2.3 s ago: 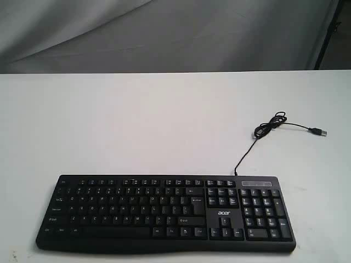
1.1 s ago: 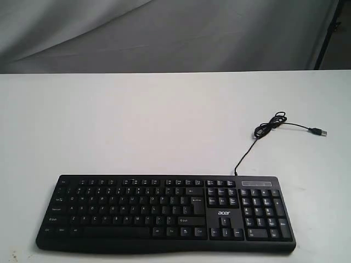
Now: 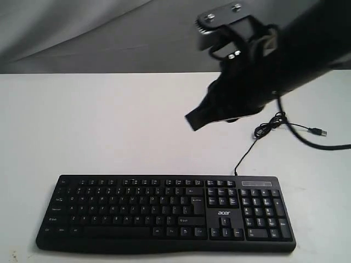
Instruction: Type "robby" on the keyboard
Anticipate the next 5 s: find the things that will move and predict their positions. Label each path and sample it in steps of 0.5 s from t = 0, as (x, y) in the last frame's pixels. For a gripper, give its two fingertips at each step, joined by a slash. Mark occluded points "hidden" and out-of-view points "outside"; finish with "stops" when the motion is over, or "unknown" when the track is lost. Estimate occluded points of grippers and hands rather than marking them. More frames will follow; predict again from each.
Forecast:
robot's right gripper: (201, 114)/(201, 114) (127, 150)/(127, 150) (93, 181)/(93, 181) (95, 194)/(95, 194) (97, 192)/(97, 192) (99, 194)/(99, 194) (97, 183)/(97, 183) (151, 187)/(151, 187) (152, 192)/(152, 192) (151, 187)/(151, 187) (150, 192)/(150, 192)

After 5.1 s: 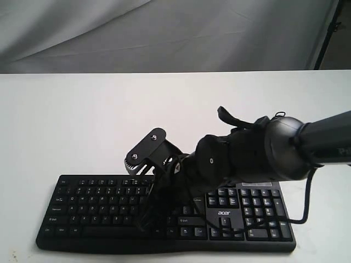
robot's right gripper: (151, 194)/(151, 194) (152, 195)/(152, 195) (140, 179)/(140, 179) (109, 215)/(109, 215) (109, 216)/(109, 216) (110, 217)/(110, 217) (107, 211)/(107, 211) (110, 217)/(110, 217) (108, 191)/(108, 191) (117, 186)/(117, 186) (119, 188)/(119, 188)

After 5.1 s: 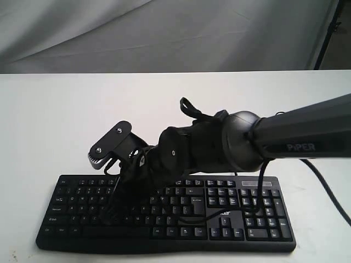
robot's right gripper: (119, 188)/(119, 188) (121, 194)/(121, 194) (116, 180)/(116, 180) (191, 166)/(191, 166) (209, 154)/(209, 154) (267, 97)/(267, 97) outside outside outside outside outside

